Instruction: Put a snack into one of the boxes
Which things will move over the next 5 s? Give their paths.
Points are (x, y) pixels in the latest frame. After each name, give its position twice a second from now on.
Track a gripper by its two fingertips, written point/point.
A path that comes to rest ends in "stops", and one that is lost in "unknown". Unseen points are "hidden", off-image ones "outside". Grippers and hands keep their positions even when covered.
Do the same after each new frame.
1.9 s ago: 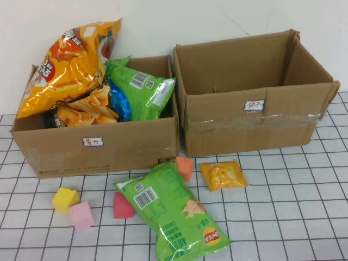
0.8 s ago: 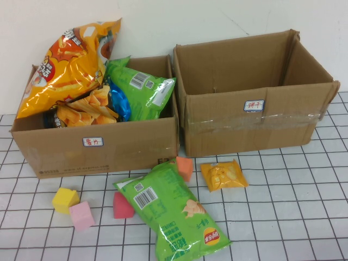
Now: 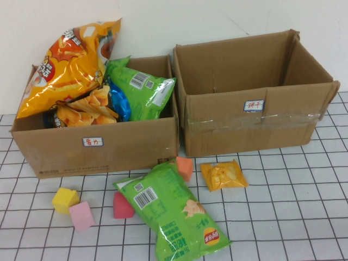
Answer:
green Lay's chip bag: (174, 212) (174, 212) (174, 212) (174, 212) (174, 212) (175, 212) (183, 213) (192, 159) (142, 23) (134, 54) (126, 46)
large orange snack bag: (69, 67) (69, 67) (69, 67) (69, 67) (69, 67) (69, 67) (69, 67) (69, 67) (69, 67) (68, 78) (66, 77)
robot's left gripper: outside outside outside (69, 226)/(69, 226) (131, 223)/(138, 221) (141, 219)/(168, 209) (177, 218)/(187, 212) (188, 156)/(199, 152) (129, 16)/(143, 9) (133, 56)/(147, 50) (112, 30)/(143, 27)

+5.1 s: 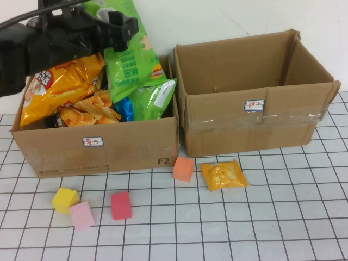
robot's left gripper: (112, 25)/(143, 23) (115, 41)/(144, 42) (92, 77)/(118, 79) (83, 53)/(84, 54) (24, 90)/(24, 90) outside (9, 225)/(9, 225) stops
robot's right gripper: outside outside outside outside (336, 231)/outside (270, 206)/(283, 185) (253, 210)/(253, 209) (220, 198)/(224, 190) (206, 185)/(228, 162) (203, 185)/(225, 164) (204, 183)/(218, 169)

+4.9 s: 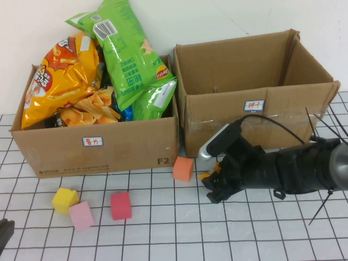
robot's left gripper: (8, 226)/(8, 226) (8, 226)/(8, 226) (8, 224)/(8, 224) (7, 221)/(7, 221) (7, 221)/(7, 221) (8, 223)/(8, 223) (9, 220)/(9, 220) outside outside outside outside
robot's right gripper: (205, 184)/(218, 170) (206, 189)/(221, 175) (225, 39)/(249, 25) (203, 39)/(232, 25) (199, 66)/(200, 64) (327, 214)/(327, 214) outside outside stops

